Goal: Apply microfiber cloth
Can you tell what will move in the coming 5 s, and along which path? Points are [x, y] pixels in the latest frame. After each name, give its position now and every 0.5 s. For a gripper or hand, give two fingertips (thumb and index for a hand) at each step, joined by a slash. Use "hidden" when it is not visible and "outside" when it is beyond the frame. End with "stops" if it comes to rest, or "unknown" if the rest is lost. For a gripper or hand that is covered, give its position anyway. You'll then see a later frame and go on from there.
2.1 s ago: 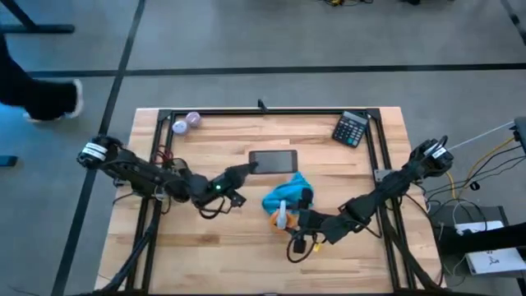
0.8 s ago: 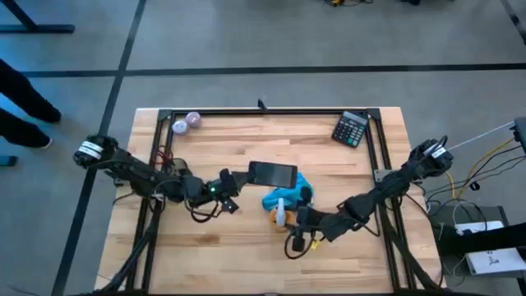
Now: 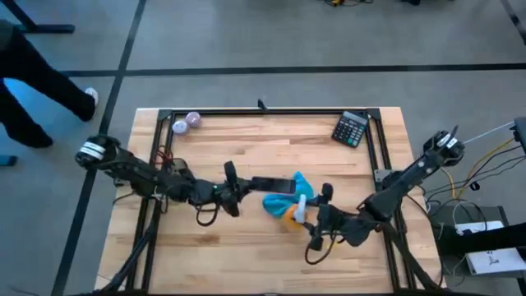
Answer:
pink-backed smartphone: [274, 185] [285, 191] [281, 185] [278, 178] [277, 180] [279, 186] [281, 192] stops
orange spray bottle: [295, 213] [321, 203] [326, 198] [331, 193] [332, 191] [331, 190] [331, 190] [332, 189] [333, 187] [339, 185] [345, 182]
left gripper: [258, 183]/[257, 187] [270, 190]/[270, 196] [268, 186]/[269, 191] [266, 182]/[268, 186] [266, 183]/[267, 187] [267, 187]/[268, 191] [268, 191]/[269, 196] [265, 196]/[265, 200] [261, 201]/[261, 204] [258, 204]/[258, 206] [256, 203]/[256, 205]
right gripper: [302, 201]/[297, 221] [324, 188]/[320, 206] [333, 179]/[327, 198] [342, 170]/[333, 190] [340, 171]/[332, 192] [332, 178]/[324, 201] [323, 186]/[316, 210] [313, 192]/[308, 213] [303, 199]/[299, 213] [298, 201]/[298, 212] [297, 200]/[297, 210]

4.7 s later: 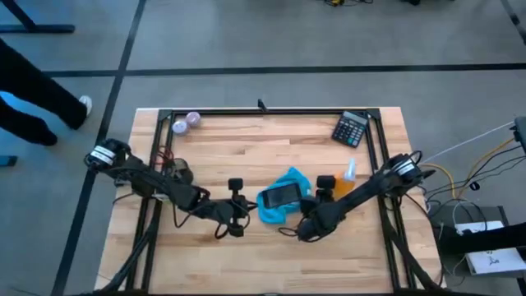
pink-backed smartphone: [282, 196] [281, 196] [267, 195] [267, 195] [267, 196] [266, 196] [266, 196] [265, 199] [265, 202] [278, 200] [284, 196]
left gripper: [258, 204]/[258, 206] [255, 202]/[255, 205] [257, 195]/[257, 199] [257, 194]/[257, 198] [254, 194]/[254, 198] [249, 189]/[250, 192] [252, 192]/[253, 196] [254, 192]/[255, 196] [256, 193]/[256, 197] [252, 192]/[253, 195] [252, 192]/[253, 195]
right gripper: [299, 200]/[301, 210] [296, 200]/[295, 210] [279, 201]/[279, 207] [280, 201]/[279, 207] [280, 201]/[279, 207] [276, 200]/[275, 206] [274, 199]/[273, 206] [270, 206]/[270, 211] [265, 206]/[265, 212] [265, 205]/[265, 211] [270, 197]/[271, 204]

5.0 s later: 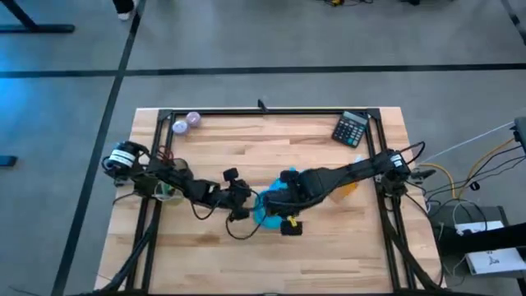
left gripper: [252, 192]/[253, 195] [252, 191]/[253, 194] [252, 191]/[253, 194] [252, 191]/[253, 194] [253, 191]/[254, 194] [254, 191]/[255, 194] [255, 191]/[256, 194] [255, 193]/[256, 197] [257, 195]/[258, 198] [265, 196]/[266, 199] [277, 197]/[277, 202]
right gripper: [270, 197]/[271, 204] [275, 192]/[277, 197] [278, 187]/[281, 192] [280, 182]/[284, 186] [281, 180]/[286, 183] [281, 184]/[286, 187] [282, 181]/[287, 184] [281, 182]/[286, 185] [284, 180]/[289, 184] [285, 182]/[288, 188] [283, 188]/[286, 195]

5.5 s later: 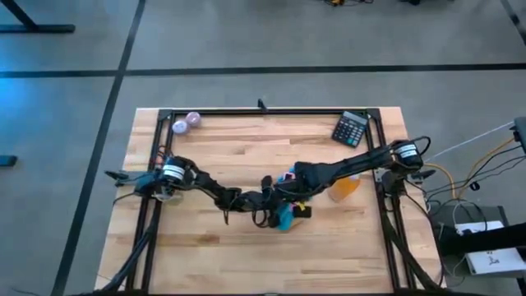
pink-backed smartphone: [291, 192] [288, 192] [275, 191] [263, 188] [261, 193] [263, 195] [271, 193] [269, 195] [265, 198] stops
blue microfiber cloth: [287, 200] [285, 200] [268, 201] [251, 203] [261, 204] [268, 205] [270, 205] [267, 206] [262, 208] stops
left gripper: [288, 198]/[288, 202] [282, 198]/[282, 203] [263, 194]/[263, 199] [247, 191]/[247, 195] [255, 197]/[255, 200] [265, 202]/[265, 206] [276, 208]/[276, 212] [268, 205]/[268, 208] [256, 199]/[256, 203] [251, 192]/[251, 196] [250, 189]/[250, 193]
right gripper: [284, 187]/[287, 193] [283, 185]/[286, 191] [272, 182]/[273, 189] [259, 183]/[258, 190] [261, 191]/[261, 198] [267, 196]/[266, 202] [276, 196]/[275, 202] [275, 197]/[275, 203] [272, 198]/[272, 204] [270, 206]/[271, 212] [270, 205]/[271, 211]

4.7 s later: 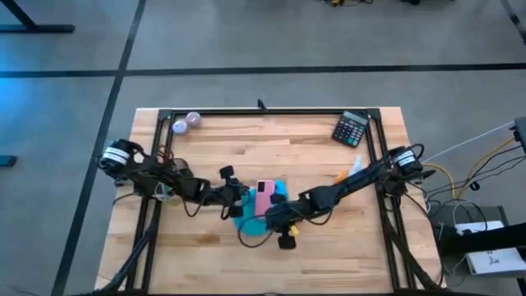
pink-backed smartphone: [265, 199] [265, 200] [265, 200] [265, 201] [265, 202] [265, 203] [265, 203] [264, 207] [264, 209] [263, 214] [262, 221]
right gripper: [269, 210]/[270, 216] [271, 201]/[272, 207] [268, 181]/[270, 187] [266, 182]/[269, 186] [265, 182]/[268, 185] [263, 187]/[267, 189] [262, 186]/[266, 188] [262, 186]/[266, 188] [262, 188]/[267, 190] [263, 192]/[267, 194] [264, 199]/[267, 201]

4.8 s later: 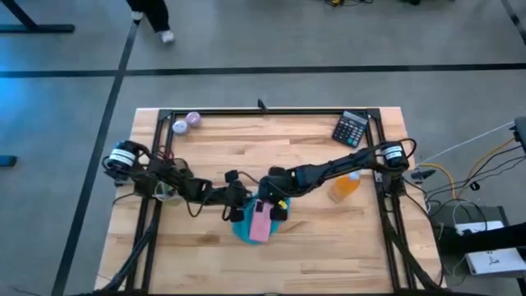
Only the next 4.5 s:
right gripper: [262, 199]/[266, 201] [266, 198]/[269, 201] [269, 198]/[272, 201] [273, 197]/[275, 201] [264, 202]/[267, 206] [260, 202]/[263, 206] [257, 201]/[260, 206] [258, 201]/[260, 206] [259, 201]/[261, 206] [262, 198]/[265, 203]
human hand on the left: outside outside outside [58, 24]/[53, 29] [40, 42]/[37, 47] outside outside outside outside outside
human hand on the right: outside outside outside [139, 6]/[143, 8] [134, 65]/[140, 69] [82, 102]/[90, 105] [36, 129]/[47, 131] outside outside outside

